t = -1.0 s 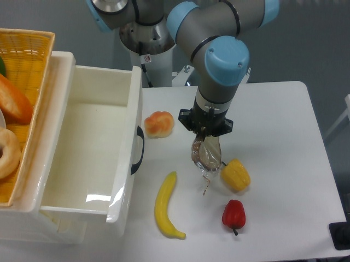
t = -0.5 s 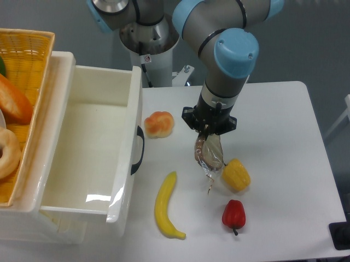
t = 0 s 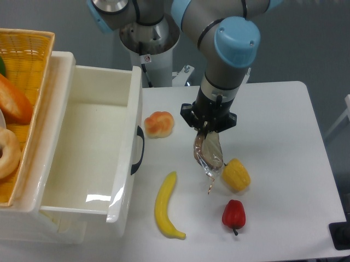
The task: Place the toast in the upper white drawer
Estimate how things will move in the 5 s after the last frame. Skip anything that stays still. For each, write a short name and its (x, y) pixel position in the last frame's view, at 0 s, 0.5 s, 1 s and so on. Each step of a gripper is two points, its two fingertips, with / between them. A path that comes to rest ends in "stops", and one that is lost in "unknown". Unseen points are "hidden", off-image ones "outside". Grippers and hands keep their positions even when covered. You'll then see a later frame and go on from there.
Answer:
toast slice in plastic wrap: (208, 150) (197, 142) (179, 129) (155, 105) (122, 97) (104, 105) (97, 116) (91, 150) (77, 168) stops
black two-finger gripper: (202, 134)/(207, 135) (190, 125)/(195, 126) (171, 110)/(176, 111) (145, 83)/(150, 85) (114, 75)/(119, 76) (97, 82)/(102, 84) (91, 94)/(98, 96) (81, 93)/(114, 105) (102, 96)/(144, 110) (149, 108)/(188, 121) (174, 115)/(212, 127)

